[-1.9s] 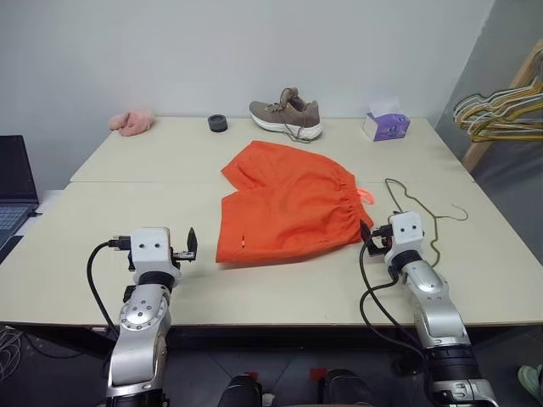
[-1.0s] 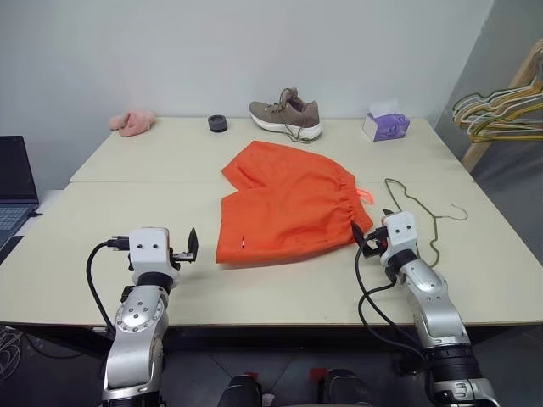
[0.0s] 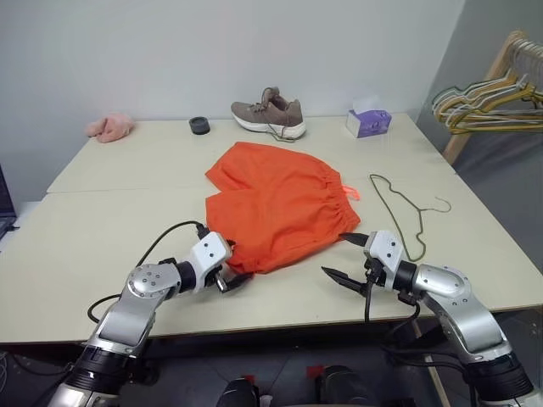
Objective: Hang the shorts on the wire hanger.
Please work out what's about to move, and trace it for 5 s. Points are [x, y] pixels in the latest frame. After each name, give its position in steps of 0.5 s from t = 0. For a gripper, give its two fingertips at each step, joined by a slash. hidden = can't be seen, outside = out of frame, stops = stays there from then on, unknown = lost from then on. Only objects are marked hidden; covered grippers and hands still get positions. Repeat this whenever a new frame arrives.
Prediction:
orange shorts: [276, 208] [269, 209] [260, 211] [250, 212] [251, 240] [252, 264] [255, 270] [254, 271] [253, 273] [250, 274] [249, 275]
olive green wire hanger: [407, 213] [400, 210] [394, 209] [388, 207] [387, 207] [387, 207] [386, 207] [384, 207] [382, 206] [378, 206] [375, 207]
left gripper: [235, 242]/[254, 275] [245, 258]/[252, 277] [232, 268]/[237, 280] [218, 278]/[222, 283] [203, 324]/[207, 327] [200, 347]/[202, 358] [219, 336]/[219, 365] [232, 294]/[239, 326] [245, 252]/[259, 286] [255, 226]/[274, 263] [259, 228]/[276, 266]
right gripper: [321, 267]/[339, 235] [325, 275]/[339, 239] [323, 255]/[332, 234] [321, 236]/[324, 229] [325, 261]/[326, 257] [332, 293]/[334, 286] [339, 288]/[348, 272] [351, 254]/[367, 241] [363, 221]/[387, 210] [375, 203]/[399, 195] [382, 215]/[391, 211]

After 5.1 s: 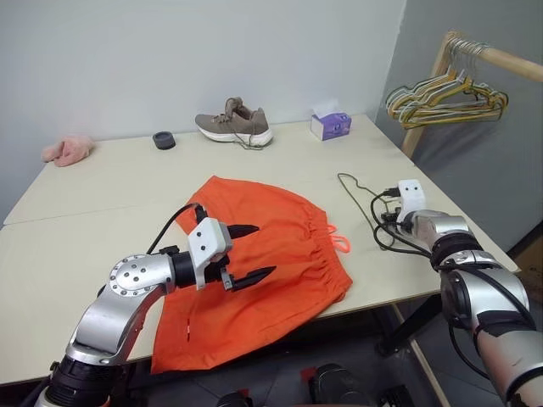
olive green wire hanger: [375, 208] [367, 187] [354, 167] [311, 185] [280, 197] [272, 203] [272, 209] [277, 229] [278, 235] [279, 242] [281, 247]
left gripper: [260, 228]/[277, 267] [245, 215]/[265, 249] [222, 194]/[249, 220] [224, 206]/[245, 230] [228, 222]/[245, 244] [241, 239]/[248, 251] [245, 248]/[248, 252] [241, 256]/[243, 260] [242, 256]/[245, 266] [243, 255]/[247, 272] [243, 249]/[249, 274]
right gripper: [384, 217]/[389, 214] [381, 196]/[385, 192] [374, 181]/[378, 178] [335, 184]/[336, 180] [306, 186]/[307, 183] [298, 191]/[299, 187] [298, 206]/[299, 192] [333, 234]/[341, 195] [329, 244]/[336, 217] [326, 254]/[330, 239] [324, 262]/[326, 258]

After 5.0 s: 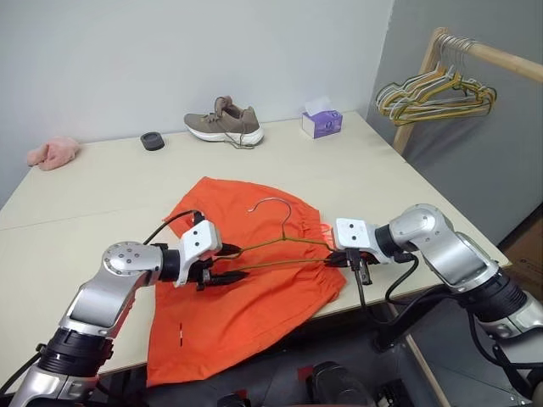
orange shorts: [239, 277] [239, 278] [239, 279] [237, 278] [237, 279] [236, 278] [228, 279] [221, 282] [221, 281] [219, 282] [216, 287]
olive green wire hanger: [281, 247] [329, 241] [378, 236] [380, 237] [371, 237] [356, 238] [335, 226] [318, 229] [304, 210] [287, 208] [271, 222]
left gripper: [243, 249]/[249, 274] [237, 250]/[246, 273] [232, 252]/[242, 272] [236, 250]/[247, 270] [236, 251]/[248, 272] [237, 252]/[248, 272] [238, 249]/[249, 270] [238, 248]/[249, 270] [237, 246]/[249, 267] [221, 226]/[237, 252] [204, 210]/[216, 245]
right gripper: [324, 262]/[326, 258] [359, 272]/[361, 268] [394, 281]/[396, 279] [390, 285]/[392, 283] [382, 286]/[383, 283] [367, 284]/[368, 282] [355, 270]/[356, 268] [344, 273]/[346, 270] [326, 254]/[328, 251] [317, 244]/[318, 241] [313, 241]/[315, 237]

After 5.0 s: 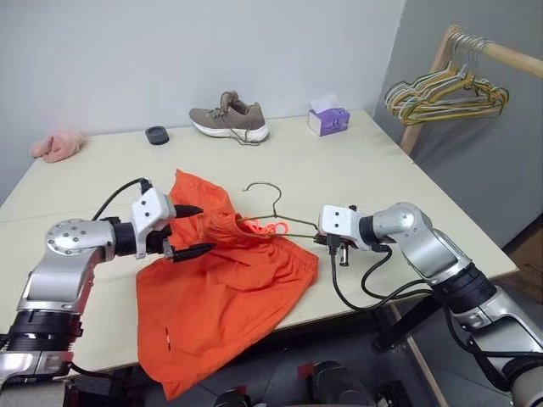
orange shorts: [216, 287] [212, 288] [213, 288] [212, 289] [212, 290] [229, 287] [246, 283] [259, 277] stops
olive green wire hanger: [271, 222] [261, 225] [263, 226] [261, 218] [260, 211] [259, 204] [258, 196] [255, 210] [248, 217] [246, 226] [245, 231]
left gripper: [204, 210]/[216, 245] [219, 226]/[233, 253] [227, 245]/[230, 249] [227, 243]/[229, 245] [227, 240]/[229, 242] [230, 241]/[232, 243] [234, 242]/[235, 245] [226, 253]/[227, 256] [214, 256]/[216, 258] [211, 260]/[212, 263] [212, 262]/[214, 265]
right gripper: [313, 241]/[315, 237] [305, 239]/[306, 235] [310, 241]/[312, 235] [315, 263]/[326, 249] [311, 286]/[328, 268] [318, 265]/[328, 253] [325, 243]/[328, 239] [335, 228]/[337, 224] [337, 225]/[339, 223] [338, 221]/[340, 218] [336, 219]/[338, 215]

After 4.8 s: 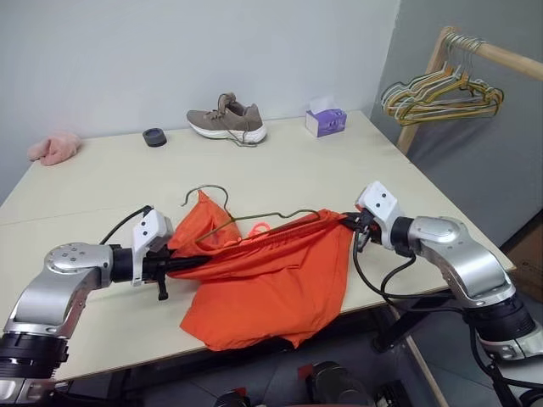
orange shorts: [260, 276] [261, 278] [262, 272] [259, 274] [257, 275] [257, 276] [261, 274] [292, 261] [341, 243] [428, 210] [484, 199]
olive green wire hanger: [244, 228] [246, 237] [246, 234] [254, 241] [260, 247] [263, 252] [272, 249] [321, 225] [395, 192] [497, 159] hidden
left gripper: [210, 257]/[212, 259] [216, 270]/[217, 272] [214, 263]/[216, 265] [221, 269]/[223, 272] [225, 272]/[227, 275] [226, 275]/[227, 278] [217, 250]/[224, 267] [231, 222]/[245, 250] [266, 203]/[283, 235] [304, 191]/[321, 231] [322, 187]/[340, 231]
right gripper: [339, 220]/[340, 217] [333, 218]/[335, 213] [304, 212]/[307, 208] [307, 234]/[311, 206] [304, 260]/[310, 226] [299, 264]/[303, 246] [306, 253]/[308, 248] [343, 243]/[345, 239] [396, 233]/[398, 230] [459, 209]/[461, 205] [501, 182]/[503, 178]

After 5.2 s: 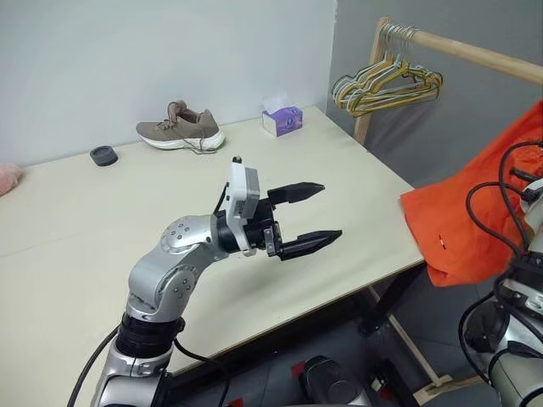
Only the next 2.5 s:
orange shorts: [494, 202] [496, 205] [495, 208] [496, 220] [496, 220] [513, 265]
left gripper: [325, 187]/[343, 231] [333, 182]/[352, 231] [339, 179]/[358, 229] [342, 180]/[360, 230] [271, 159]/[301, 186] [143, 212]/[187, 212]
right gripper: [511, 173]/[512, 170] [514, 177]/[516, 174] [515, 176]/[519, 171] [526, 170]/[541, 159] [440, 117]/[490, 115] [310, 209]/[338, 194]

